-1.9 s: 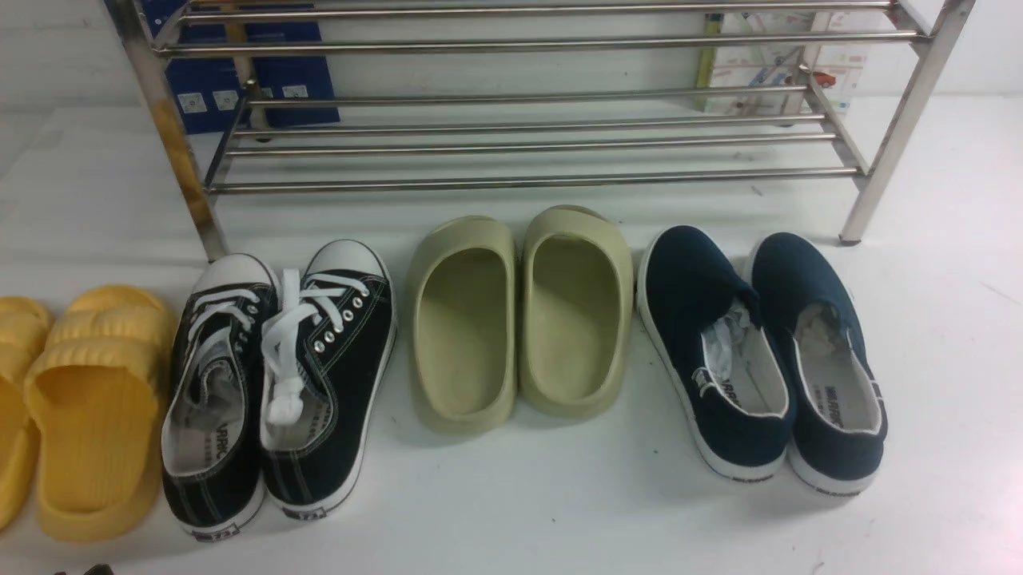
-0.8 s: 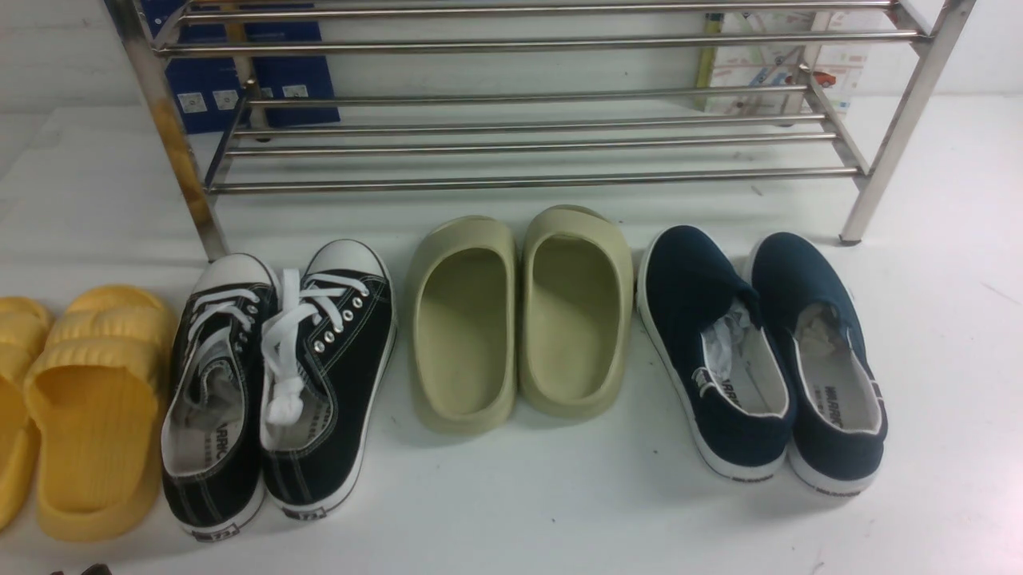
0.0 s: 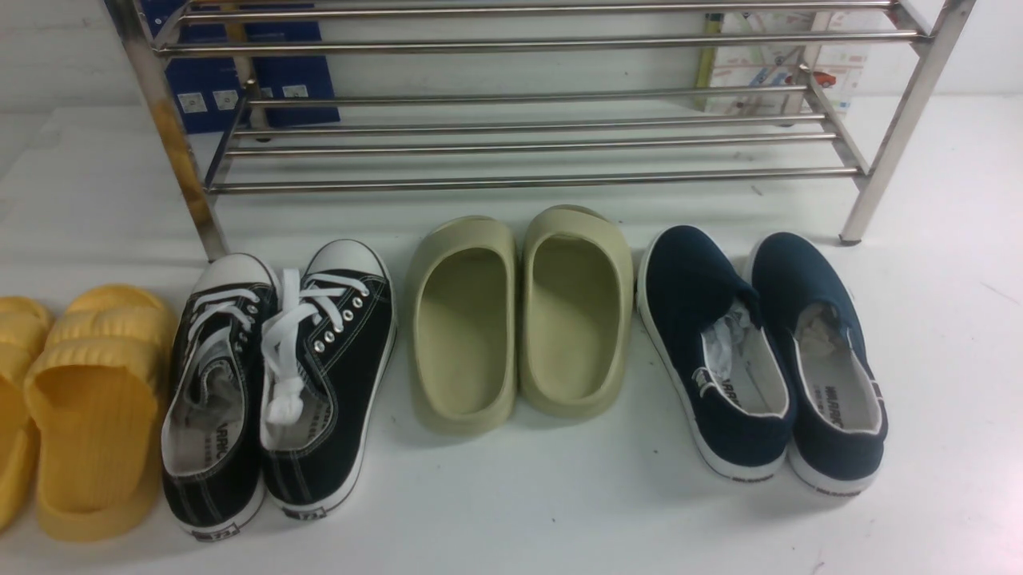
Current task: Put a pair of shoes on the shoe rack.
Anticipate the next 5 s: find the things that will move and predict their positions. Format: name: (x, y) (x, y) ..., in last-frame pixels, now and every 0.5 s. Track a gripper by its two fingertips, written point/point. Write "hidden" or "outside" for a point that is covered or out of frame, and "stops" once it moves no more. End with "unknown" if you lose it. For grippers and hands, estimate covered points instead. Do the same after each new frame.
robot's left gripper: outside outside (114, 440)/(154, 416) (114, 454)/(155, 438) (112, 446)/(153, 431) (106, 448)/(158, 428) (111, 445)/(168, 422) (114, 446)/(171, 423) (118, 442)/(174, 419) (120, 445)/(176, 425) (170, 461)/(171, 461)

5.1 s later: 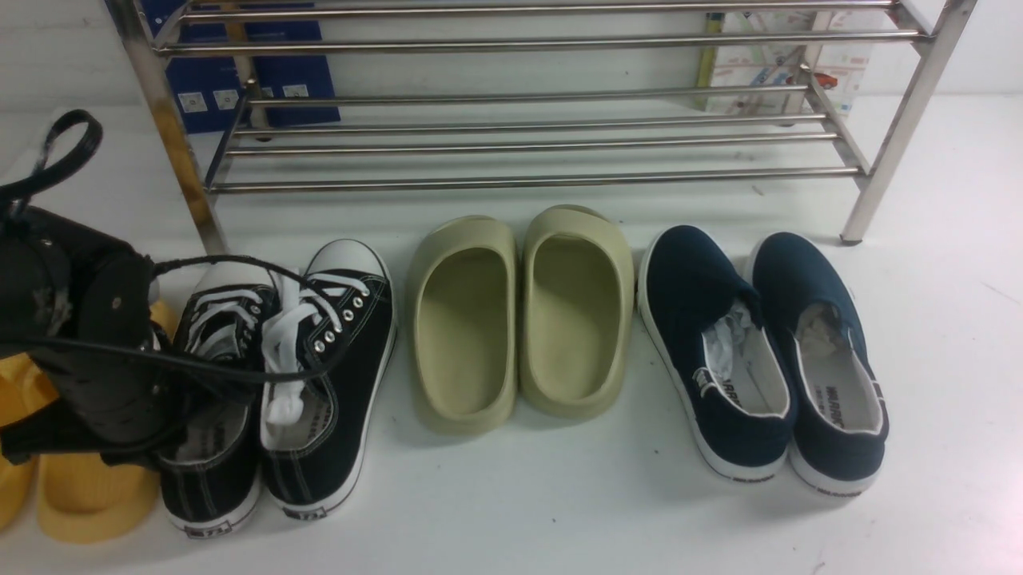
black canvas sneaker with white laces: (216, 396) (248, 280) (267, 222) (283, 178) (291, 152) (289, 152) (289, 152) (291, 149) (299, 143) stops
robot's left gripper: (164, 453)/(164, 453) (167, 325)/(167, 325) (238, 226)/(238, 226) (238, 181)/(238, 181) (228, 166)/(258, 158) (129, 184)/(206, 168) (213, 310)/(247, 302) (255, 233)/(255, 233) (260, 186)/(260, 186) (246, 210)/(256, 207) (198, 403)/(266, 385)

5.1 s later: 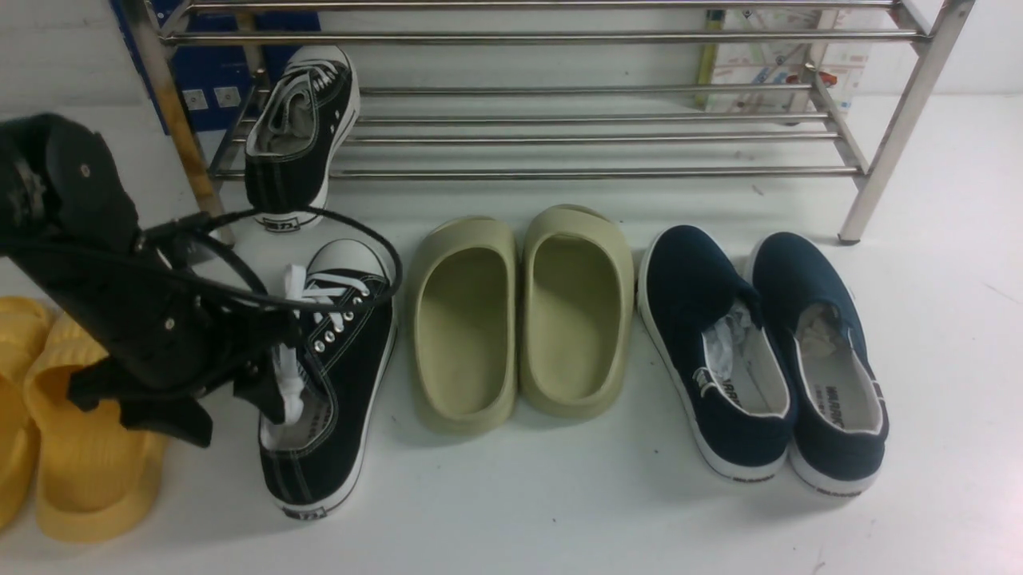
black canvas sneaker with white laces: (324, 377) (321, 371) (312, 347) (379, 320) (397, 190) (406, 139) stops
robot's left gripper: (216, 434)/(282, 415) (285, 455)/(295, 451) (270, 446)/(271, 446) (323, 388)/(325, 388) (359, 266)/(361, 266) (366, 188)/(368, 188) (360, 157)/(384, 153) (326, 120)/(374, 113) outside (28, 403)/(28, 403) (87, 477)/(87, 477)

